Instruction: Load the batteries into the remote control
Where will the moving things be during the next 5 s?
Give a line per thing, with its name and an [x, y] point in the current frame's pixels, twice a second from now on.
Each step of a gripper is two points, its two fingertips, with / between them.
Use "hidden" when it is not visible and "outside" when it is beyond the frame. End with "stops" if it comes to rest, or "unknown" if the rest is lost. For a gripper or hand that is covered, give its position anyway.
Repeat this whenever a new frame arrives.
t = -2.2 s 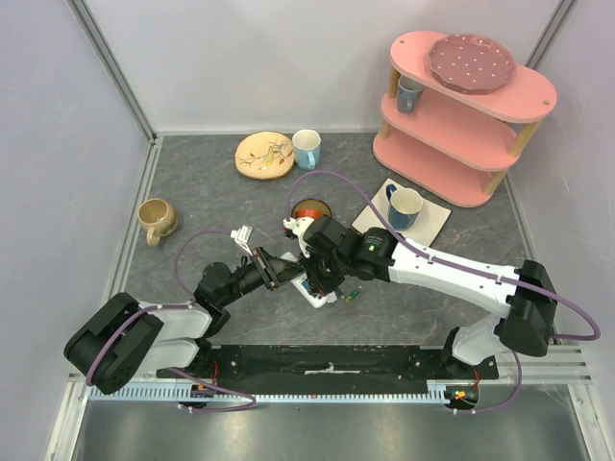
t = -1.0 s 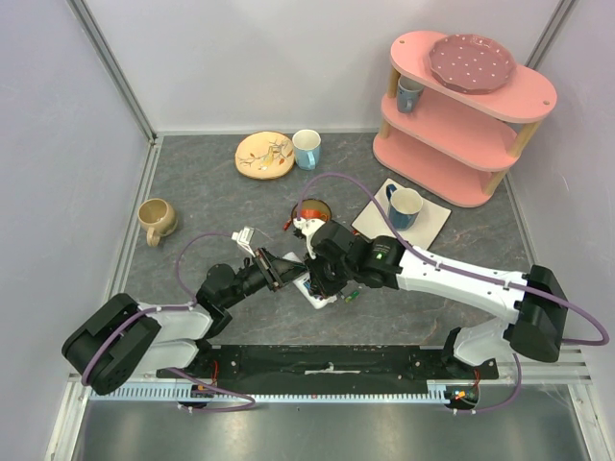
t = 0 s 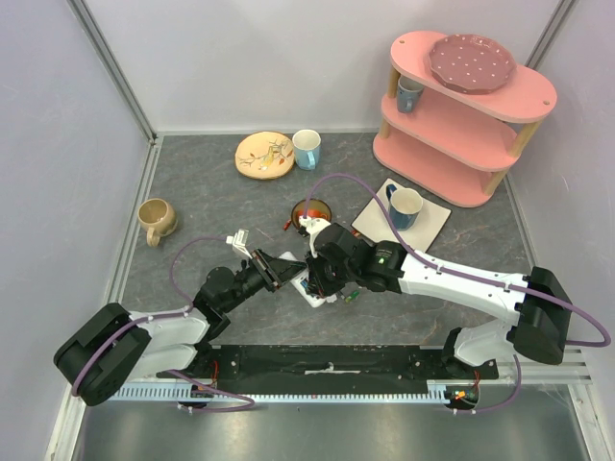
white remote control: [303, 279] [301, 280] [300, 280] [300, 280] [301, 279] [302, 279] [304, 283] [309, 287] [318, 290] [319, 285] [317, 285]
robot's left gripper: [306, 265]/[307, 264] [303, 266]/[305, 265] [303, 267]/[304, 265] [303, 267]/[304, 266] [303, 266]/[305, 265] [304, 266]/[305, 264] [306, 268]/[307, 267] [313, 274]/[314, 274] [324, 276]/[324, 275] [326, 271]/[325, 271] [325, 271]/[324, 270]
robot's right gripper: [309, 288]/[309, 288] [307, 289]/[308, 289] [306, 290]/[308, 289] [306, 290]/[310, 287] [303, 289]/[310, 284] [301, 286]/[310, 280] [317, 269]/[328, 262] [329, 275]/[350, 263] [323, 282]/[341, 268] [322, 297]/[336, 283] [320, 300]/[331, 288]

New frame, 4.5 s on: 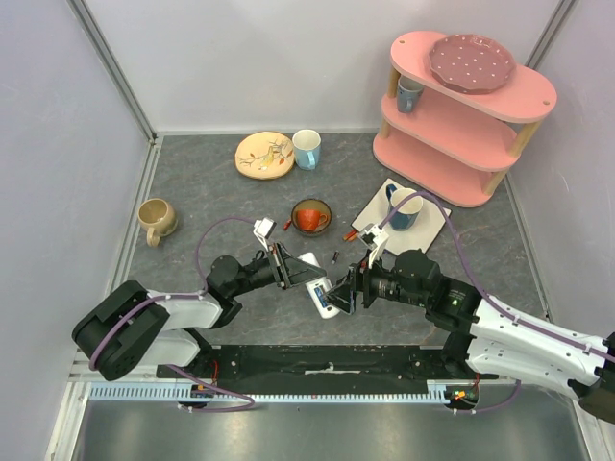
robot's right gripper: [322, 297]/[335, 284] [320, 300]/[331, 288] [319, 299]/[330, 287] [319, 299]/[329, 288] [316, 299]/[324, 289] [314, 298]/[320, 291] [313, 297]/[318, 292] [311, 301]/[322, 292] [313, 296]/[324, 284] [319, 293]/[328, 285] [320, 295]/[328, 287]

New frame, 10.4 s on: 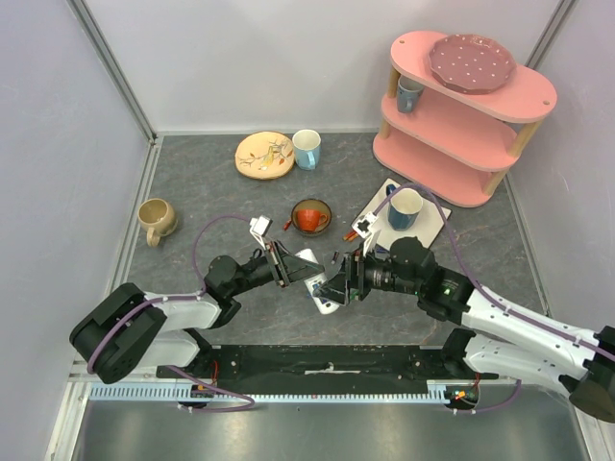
white remote control: [317, 281] [317, 281] [316, 281] [315, 281] [316, 281] [314, 282] [302, 284] [290, 281] stops
robot's left gripper: [324, 267]/[324, 267] [324, 268]/[324, 267] [324, 268]/[324, 268] [323, 267]/[323, 267] [323, 267]/[323, 267] [320, 266]/[320, 267] [306, 268]/[307, 268] [293, 266]/[294, 266] [291, 267]/[292, 267] stops
robot's right gripper: [315, 292]/[328, 281] [327, 284]/[343, 272] [322, 297]/[333, 286] [318, 296]/[326, 288] [320, 293]/[332, 282] [357, 255]/[381, 249] [363, 272]/[386, 265] [341, 250]/[360, 246] [328, 257]/[343, 253] [332, 256]/[340, 254] [347, 263]/[347, 263]

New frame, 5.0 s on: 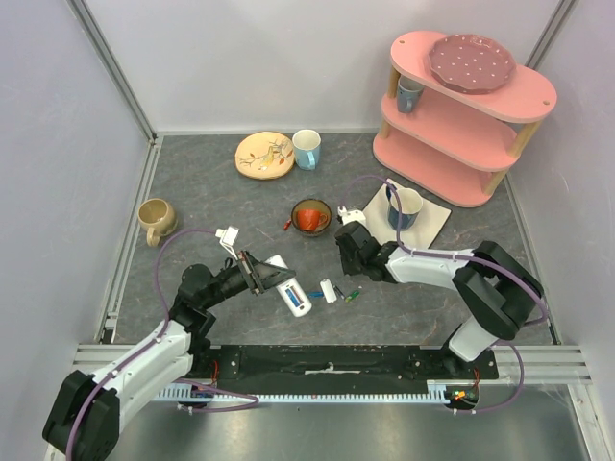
robot's right gripper: [348, 263]/[348, 263] [355, 269]/[355, 269] [356, 257]/[356, 257] [363, 262]/[363, 262] [345, 262]/[347, 265] [338, 257]/[348, 268] [331, 251]/[358, 249] [335, 269]/[354, 255] [334, 271]/[351, 257] stops

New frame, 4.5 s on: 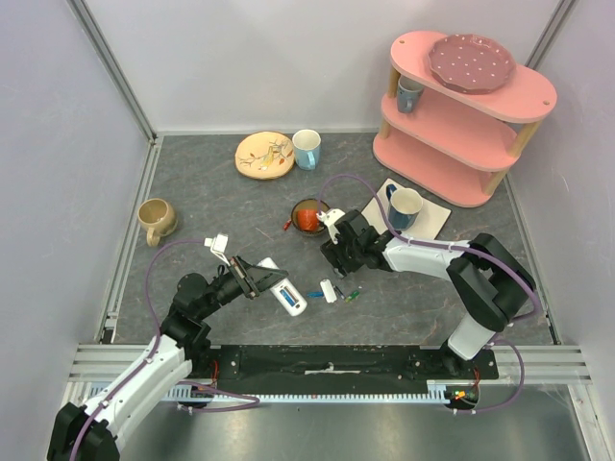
black battery: [337, 274] [338, 272] hidden hidden hidden hidden hidden hidden [362, 267] [354, 271] hidden
robot's right gripper: [335, 270]/[350, 258] [335, 269]/[347, 259] [335, 267]/[345, 259] [345, 252]/[358, 252] [366, 258]/[376, 267] [368, 265]/[377, 275] [365, 263]/[374, 273] [358, 258]/[372, 272] [355, 251]/[376, 260] [354, 268]/[366, 260] [353, 269]/[360, 263]

